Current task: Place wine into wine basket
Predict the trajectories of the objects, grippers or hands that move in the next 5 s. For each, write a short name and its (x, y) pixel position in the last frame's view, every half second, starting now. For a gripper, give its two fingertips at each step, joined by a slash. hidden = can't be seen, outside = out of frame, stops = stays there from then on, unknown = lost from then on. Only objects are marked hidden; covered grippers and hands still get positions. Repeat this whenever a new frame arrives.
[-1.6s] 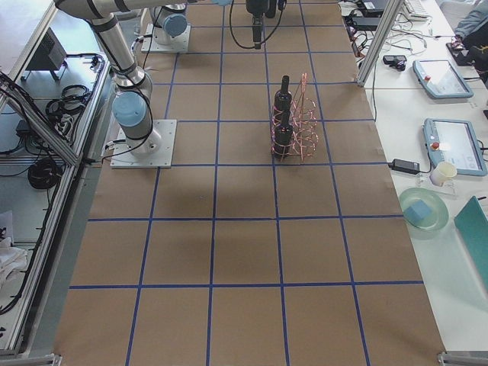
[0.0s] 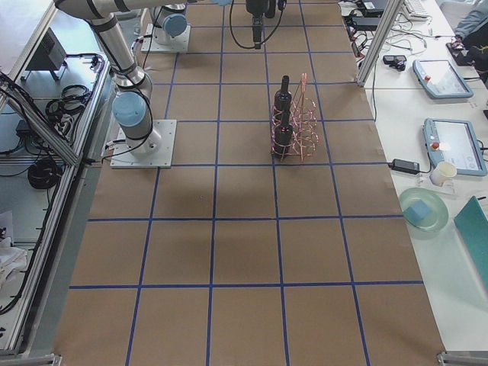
dark wine bottle: (270, 2) (270, 2) (271, 2) (273, 1) (275, 1) (274, 13) (272, 25) (258, 33) (244, 42) (234, 48) (234, 49)
robot's left gripper: outside outside outside outside outside outside (269, 3)/(269, 6) (247, 18)/(247, 21) (235, 26)/(234, 29) stops

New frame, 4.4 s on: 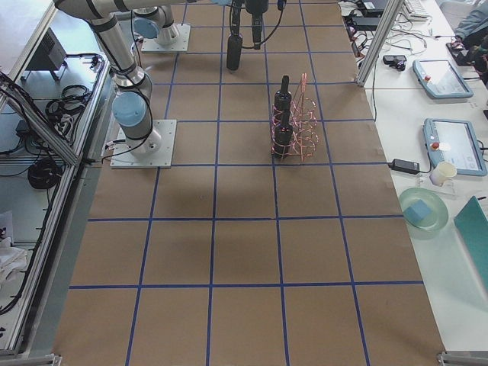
robot's left gripper: (234, 27)/(233, 30) (234, 27)/(234, 31) (234, 27)/(233, 31) (235, 13)/(234, 23) outside outside outside outside stops
robot's right gripper: (258, 35)/(257, 51) (258, 35)/(257, 51) (258, 35)/(257, 51) (258, 35)/(257, 51) (259, 35)/(258, 50) (259, 26)/(258, 41) (252, 9)/(250, 22) (242, 8)/(238, 19) (232, 17)/(229, 27) (230, 26)/(227, 36) (231, 26)/(229, 35)

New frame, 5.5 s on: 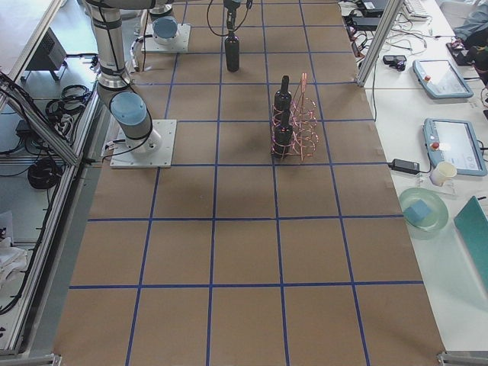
dark wine bottle: (232, 50) (237, 45) (238, 59) (255, 75) (278, 91) (284, 98) (288, 103) (289, 103) (289, 103) (288, 105) (286, 109)
robot's right gripper: (232, 30)/(231, 34) (238, 23)/(237, 28) (237, 35)/(237, 39) (249, 57)/(250, 63) (276, 67)/(279, 73) (285, 77)/(288, 82) (289, 83)/(293, 89) (290, 84)/(294, 90) (289, 80)/(292, 85) (286, 81)/(290, 87) (287, 88)/(291, 93)

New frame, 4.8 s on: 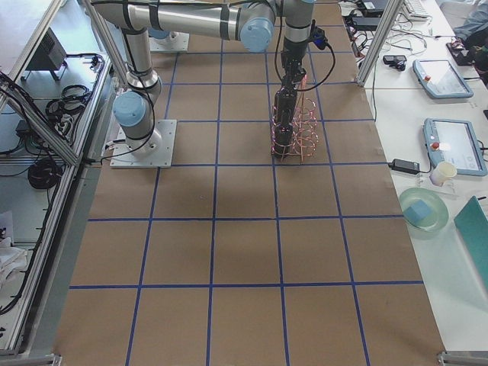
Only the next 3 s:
dark wine bottle: (287, 106) (286, 114) (285, 118) stops
robot's right gripper: (287, 84)/(291, 90) (287, 93)/(290, 99) (288, 94)/(292, 101) (284, 76)/(292, 90) (262, 45)/(266, 60) (256, 31)/(258, 46) (257, 32)/(258, 47)

